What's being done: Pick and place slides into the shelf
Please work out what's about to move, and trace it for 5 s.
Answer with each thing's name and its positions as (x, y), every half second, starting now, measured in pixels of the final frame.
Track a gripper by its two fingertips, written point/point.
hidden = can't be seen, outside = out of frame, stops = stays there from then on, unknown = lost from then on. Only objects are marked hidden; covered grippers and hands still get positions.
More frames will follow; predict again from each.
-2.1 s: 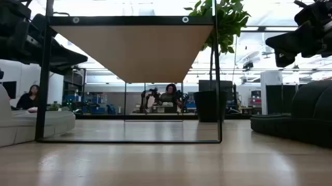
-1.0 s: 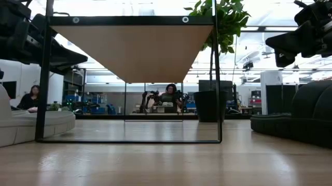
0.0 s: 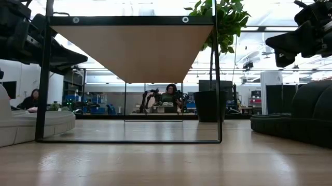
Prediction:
robot's left gripper: (87, 55)/(87, 55) (87, 55)/(87, 55) (87, 55)/(87, 55) (87, 55)/(87, 55) (87, 55)/(87, 55) (87, 55)/(87, 55) (87, 56)/(87, 56) (91, 49)/(91, 49) (95, 35)/(94, 34) (97, 21)/(94, 16) (97, 21)/(95, 17)
robot's right gripper: (266, 42)/(266, 42) (266, 42)/(266, 42) (266, 42)/(266, 42) (266, 42)/(266, 42) (266, 42)/(266, 42) (266, 42)/(266, 42) (266, 40)/(266, 40) (263, 40)/(263, 40) (269, 8)/(266, 13) (271, 7)/(262, 19) (270, 8)/(262, 20)

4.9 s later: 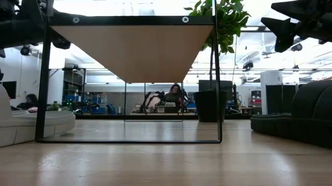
robot's left gripper: (97, 21)/(95, 17) (97, 21)/(95, 17) (97, 21)/(95, 17) (97, 21)/(94, 16) (97, 20)/(94, 16) (93, 5)/outside (94, 8)/(92, 1) (98, 2)/outside (115, 5)/outside (122, 7)/(121, 1) (122, 8)/(121, 2)
robot's right gripper: (270, 8)/(262, 20) (270, 8)/(262, 20) (270, 8)/(262, 20) (270, 6)/(262, 19) outside/(267, 4) outside/(246, 5) (238, 8)/(233, 20) (243, 12)/(239, 26) (245, 15)/(240, 27) outside/(253, 15) outside/(278, 2)

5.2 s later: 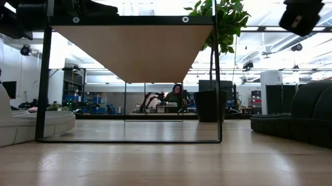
robot's left gripper: (122, 8)/(121, 2) (123, 9)/(122, 3) (124, 9)/(123, 4) (124, 9)/(123, 3) (123, 9)/(122, 4) (124, 10)/(122, 4) (124, 12)/(123, 6) (124, 13)/(123, 7) stops
robot's right gripper: outside/(287, 1) outside/(292, 21) outside/(311, 2) outside outside outside outside outside outside outside outside

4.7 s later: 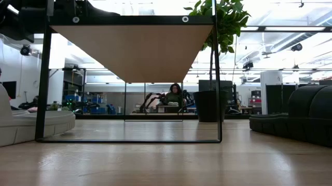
black slide sandal: (304, 118) (302, 107) (299, 93) (290, 71) (287, 65) (283, 54) (279, 41) (275, 27) (252, 12) hidden hidden
robot's left gripper: (125, 14)/(124, 9) (125, 14)/(124, 9) (125, 14)/(124, 9) (125, 14)/(124, 9) (125, 15)/(124, 9) (125, 15)/(123, 10) (125, 16)/(123, 11) (125, 16)/(123, 11) outside outside outside

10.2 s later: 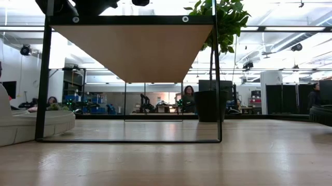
black slide sandal: hidden hidden (142, 1) (140, 2) (139, 2) (143, 3) (148, 4) (151, 5) (154, 6) (155, 6) (157, 7)
robot's left gripper: outside outside outside outside outside outside outside outside outside outside/(125, 1) (126, 0)/(126, 3)
robot's right gripper: outside outside outside outside outside outside outside outside outside outside outside/(242, 7)

